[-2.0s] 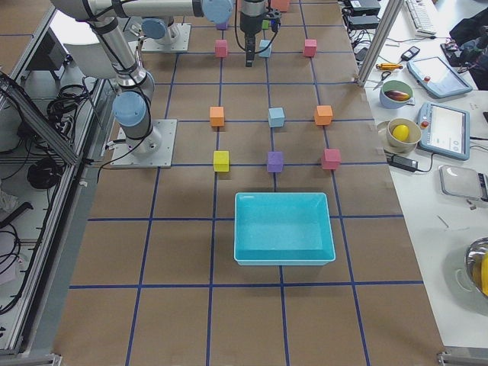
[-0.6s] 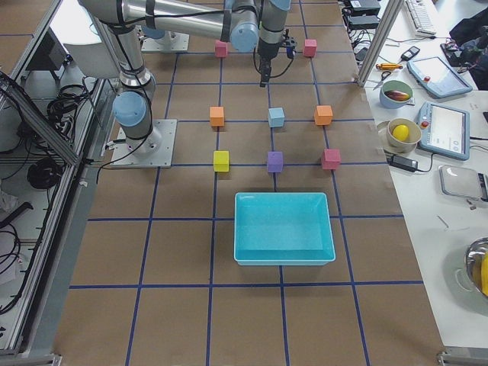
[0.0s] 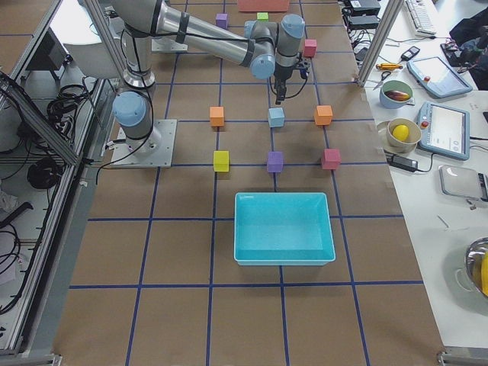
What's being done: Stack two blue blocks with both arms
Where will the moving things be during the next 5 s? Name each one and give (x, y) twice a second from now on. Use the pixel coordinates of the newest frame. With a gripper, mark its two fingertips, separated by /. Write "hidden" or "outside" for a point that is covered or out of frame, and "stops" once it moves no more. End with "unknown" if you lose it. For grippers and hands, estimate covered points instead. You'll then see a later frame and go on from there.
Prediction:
light blue block: (276, 117) (276, 117) (276, 117) (284, 109) (299, 91) (305, 82) (302, 80) stops
left gripper: (278, 104)/(278, 95) (281, 117)/(280, 108) (282, 122)/(281, 114) (288, 113)/(287, 106) (303, 95)/(302, 89) (309, 85)/(308, 79) (305, 83)/(305, 78) (302, 82)/(301, 76) (305, 79)/(304, 73) (308, 76)/(307, 69) (298, 73)/(298, 65)
right gripper: outside outside outside outside outside (267, 31)/(267, 25) (267, 38)/(267, 32) (267, 45)/(267, 38) (267, 47)/(267, 41) (267, 48)/(267, 42) (273, 47)/(273, 42)

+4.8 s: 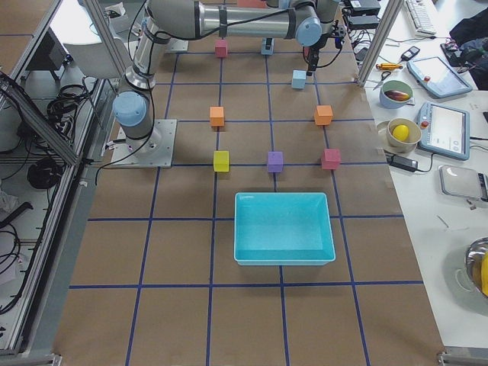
light blue block: (267, 47) (281, 43) (291, 48) (300, 60) (300, 63) (300, 65) (300, 67) stops
left gripper: (310, 75)/(309, 67) (281, 69)/(280, 62) (266, 66)/(265, 59) (260, 65)/(260, 57) (258, 65)/(258, 57) (256, 65)/(256, 57) (254, 65)/(254, 57) stops
right gripper: (268, 49)/(268, 43) (282, 45)/(282, 40) (293, 50)/(292, 45) (301, 62)/(300, 57) (302, 65)/(301, 60) (302, 67)/(301, 62) (302, 70)/(301, 64) (302, 71)/(301, 65) (301, 73)/(301, 65) (293, 64)/(292, 56) (277, 44)/(277, 36)

